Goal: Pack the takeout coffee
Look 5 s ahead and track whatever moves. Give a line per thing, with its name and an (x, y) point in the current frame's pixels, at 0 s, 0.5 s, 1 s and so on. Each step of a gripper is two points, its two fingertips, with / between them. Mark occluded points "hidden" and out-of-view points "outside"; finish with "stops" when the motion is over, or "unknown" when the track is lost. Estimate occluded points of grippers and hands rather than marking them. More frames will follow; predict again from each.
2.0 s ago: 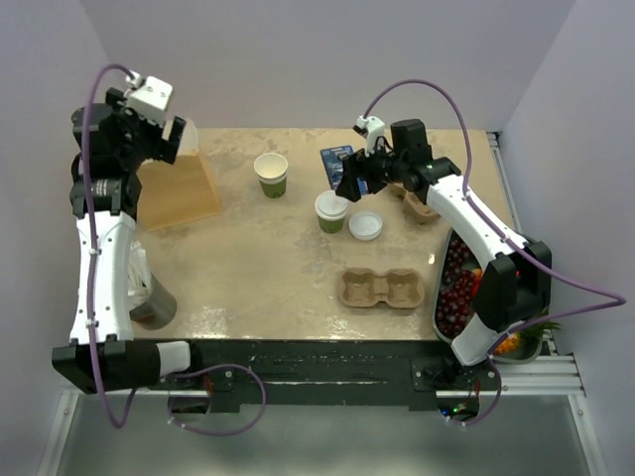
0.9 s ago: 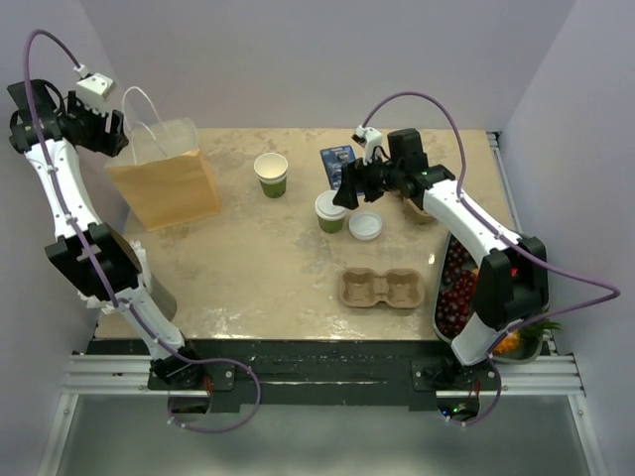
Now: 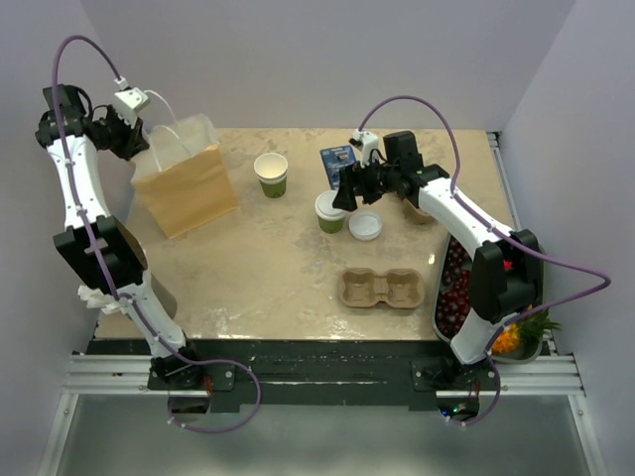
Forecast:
brown paper bag with white handles: (185, 179) (228, 199) (249, 217) (254, 220) (258, 220) (260, 220) (258, 220) (260, 222) (256, 220) (254, 228) (254, 227)
robot's left gripper: (147, 142)/(149, 144) (183, 163)/(183, 163) (213, 206)/(213, 206) (223, 200)/(223, 200) (224, 202)/(224, 202) (227, 202)/(227, 202) (226, 205)/(226, 205) (225, 209)/(225, 209) (215, 199)/(215, 199) (219, 211)/(219, 211) (219, 211)/(219, 211)
robot's right gripper: (334, 205)/(354, 193) (334, 203)/(353, 191) (320, 195)/(332, 174) (275, 205)/(280, 184) (255, 269)/(250, 247) (274, 283)/(264, 257) (297, 228)/(301, 187) (367, 271)/(367, 246) (379, 285)/(374, 261) (385, 294)/(378, 271) (382, 292)/(377, 274)

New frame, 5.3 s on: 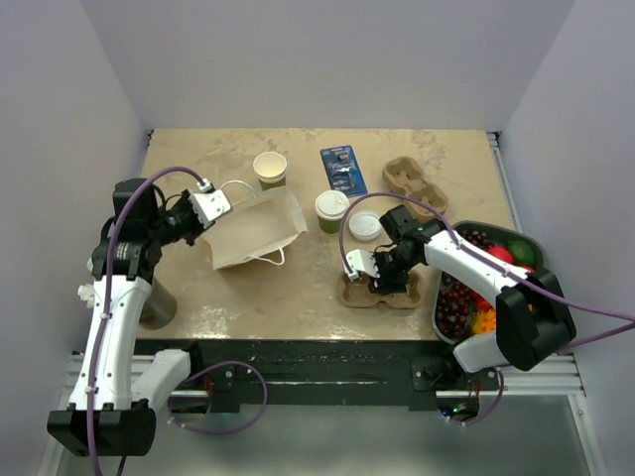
brown paper bag with white handles: (254, 227) (255, 226) (254, 227) (256, 231) (259, 239) (260, 244) (262, 247) (264, 248) (267, 253) (270, 262) (275, 263)
brown pulp cup carrier: (381, 288) (381, 288) (382, 282) (361, 230) (310, 208) (273, 230) (258, 248) (268, 261) (271, 272) (259, 271) (266, 268)
robot's left gripper: (219, 212)/(219, 212) (218, 213)/(218, 213) (218, 213)/(218, 213) (219, 212)/(219, 212) (226, 218)/(226, 218) (230, 224)/(230, 224) (229, 228)/(229, 228) (229, 231)/(229, 231) (231, 238)/(231, 238) (235, 241)/(235, 241) (236, 240)/(236, 240)
robot's right gripper: (382, 294)/(378, 276) (383, 297)/(378, 281) (381, 294)/(379, 285) (368, 249)/(369, 237) (312, 191)/(313, 175) (281, 250)/(275, 234) (265, 255)/(259, 240) (273, 265)/(267, 251) (281, 278)/(274, 266) (270, 270)/(265, 258) (281, 273)/(275, 262)

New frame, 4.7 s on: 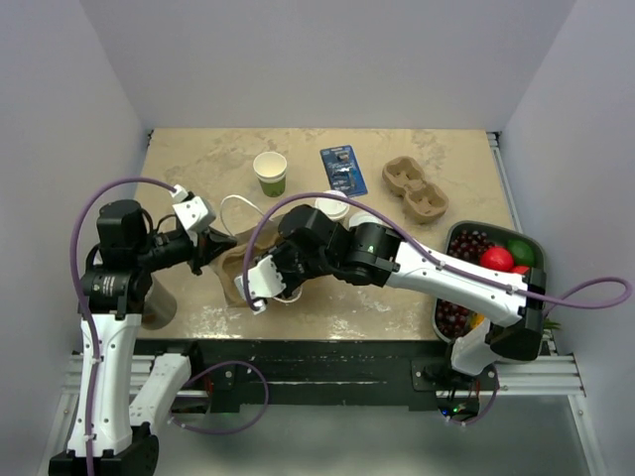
brown paper bag with white handles: (270, 261) (278, 264) (277, 261) (280, 268) (284, 274) (299, 269) (304, 267) stops
brown pulp cup carrier: (260, 268) (270, 268) (267, 268) (276, 271) hidden hidden hidden hidden hidden (308, 282) (308, 280)
robot's left gripper: (236, 240)/(236, 240) (236, 241)/(236, 241) (240, 244)/(240, 244) (245, 246)/(245, 246) (244, 249)/(244, 249) (241, 234)/(250, 245) (240, 223)/(251, 236) (237, 218)/(250, 232) (237, 216)/(250, 231) (236, 211)/(250, 227) (242, 203)/(255, 220)
robot's right gripper: (273, 268)/(268, 256) (287, 276)/(280, 265) (285, 270)/(279, 258) (290, 284)/(284, 273) (294, 283)/(289, 272) (307, 277)/(303, 266) (316, 277)/(312, 267) (322, 280)/(317, 267) (324, 288)/(313, 255) (311, 271)/(303, 234) (303, 250)/(302, 208)

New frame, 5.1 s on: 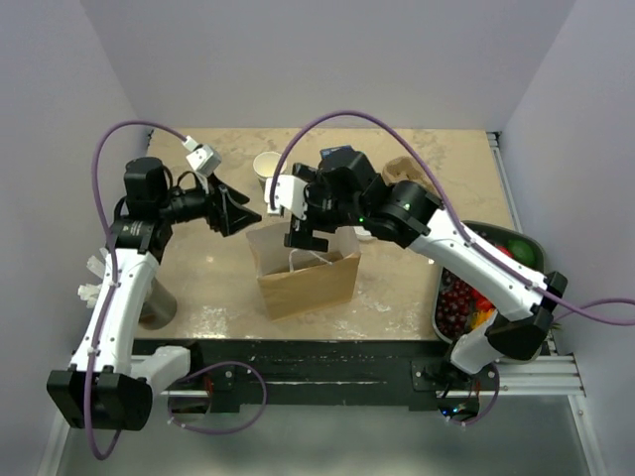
brown paper bag with white handles: (306, 270) (306, 268) (306, 268) (298, 263) (288, 255) (272, 226) (270, 228) (266, 219) (262, 210) (258, 201) (265, 217)
robot's left gripper: (249, 200)/(261, 215) (272, 195)/(280, 213) (284, 183)/(289, 196) (284, 164)/(284, 164) (276, 149)/(276, 149) (264, 171)/(276, 199) (252, 137)/(271, 170) (237, 129)/(254, 150) (259, 136)/(259, 136) (247, 109)/(247, 109) (240, 96)/(240, 96)
robot's right gripper: (297, 234)/(302, 190) (318, 222)/(328, 175) (316, 261)/(315, 231) (294, 221)/(294, 220) (289, 198)/(289, 197) (298, 257)/(297, 211) (288, 243)/(290, 199) (266, 229)/(273, 196) (256, 198)/(256, 197) (248, 158)/(248, 158) (251, 142)/(251, 142)

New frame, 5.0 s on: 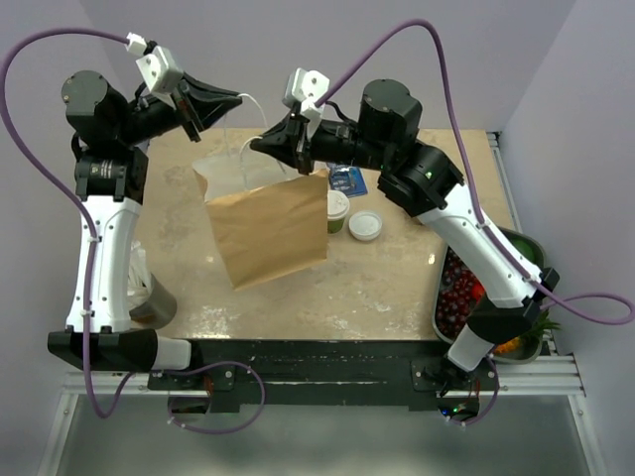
robot's left gripper: (240, 96)/(240, 96) (230, 137)/(251, 161) (208, 102)/(238, 127) (227, 140)/(247, 158) (234, 161)/(247, 175) (241, 186)/(241, 186) (234, 187)/(234, 187) (229, 188)/(229, 188) (228, 188)/(228, 188) (229, 188)/(229, 188) (226, 183)/(226, 183)
robot's right gripper: (251, 142)/(251, 142) (261, 212)/(272, 171) (278, 161)/(298, 125) (298, 148)/(319, 123) (324, 177)/(342, 150) (337, 212)/(340, 184) (331, 209)/(334, 181) (332, 217)/(333, 191) (334, 216)/(334, 191) (334, 217)/(334, 194) (339, 208)/(340, 182)

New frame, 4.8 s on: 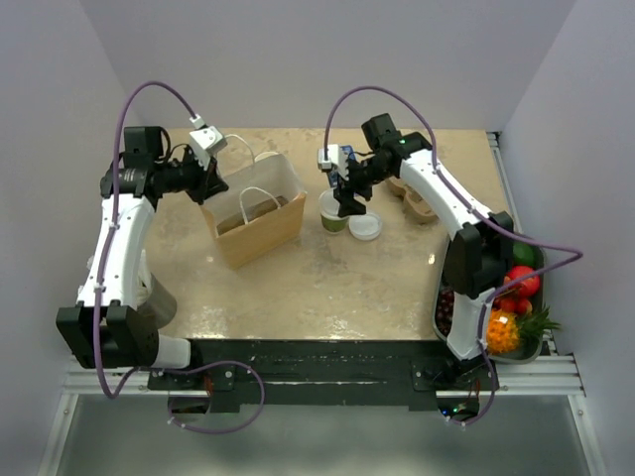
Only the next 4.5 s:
brown paper bag with white handles: (255, 212) (272, 231) (266, 264) (268, 273) (277, 264) (287, 255) (286, 253) (282, 248) (280, 244) (281, 250)
brown pulp cup carrier: (257, 226) (273, 234) (268, 258) (271, 267) (280, 264) (289, 261) (289, 261) (284, 253) (281, 247) (283, 253)
green coffee cup with white lid: (334, 210) (337, 198) (339, 198) (336, 194) (332, 189) (327, 184) (313, 209) (293, 227) hidden hidden
robot's left gripper: (228, 186)/(228, 186) (241, 203)/(241, 203) (242, 233)/(242, 233) (245, 248)/(245, 248) (261, 234)/(261, 234) (261, 224)/(261, 224) (261, 224)/(261, 224) (259, 222)/(259, 222) (253, 214)/(253, 214) (255, 232)/(255, 232)
robot's right gripper: (339, 214)/(338, 190) (342, 204)/(345, 178) (345, 203)/(352, 177) (342, 192)/(351, 165) (350, 166)/(361, 131) (342, 186)/(347, 147) (332, 235)/(327, 195) (307, 240)/(304, 204) (300, 247)/(294, 213) (307, 270)/(298, 239)

